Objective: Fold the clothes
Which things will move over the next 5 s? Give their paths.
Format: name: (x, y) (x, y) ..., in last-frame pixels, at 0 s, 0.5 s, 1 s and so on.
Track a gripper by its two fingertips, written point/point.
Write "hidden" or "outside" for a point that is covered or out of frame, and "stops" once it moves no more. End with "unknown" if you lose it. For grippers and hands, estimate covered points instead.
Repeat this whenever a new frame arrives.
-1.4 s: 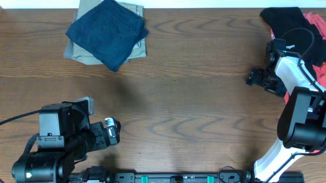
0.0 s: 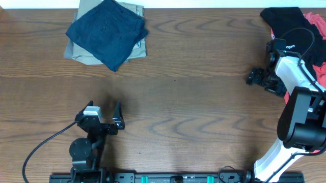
robot's left gripper: (93, 101)/(119, 102) (87, 103)/(113, 102) stops
robot's right gripper: (253, 85)/(276, 94) (253, 85)/(276, 94) (253, 85)/(276, 94) (253, 85)/(276, 94) (253, 85)/(276, 94) (255, 72)/(280, 82) (244, 54)/(274, 62) (236, 58)/(265, 64) (235, 93)/(260, 95) (237, 100)/(264, 100) (240, 101)/(267, 102)

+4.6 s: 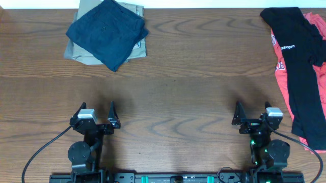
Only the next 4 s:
robot's right gripper: (239, 101)/(265, 102) (242, 101)/(269, 102) (245, 101)/(274, 102) stops

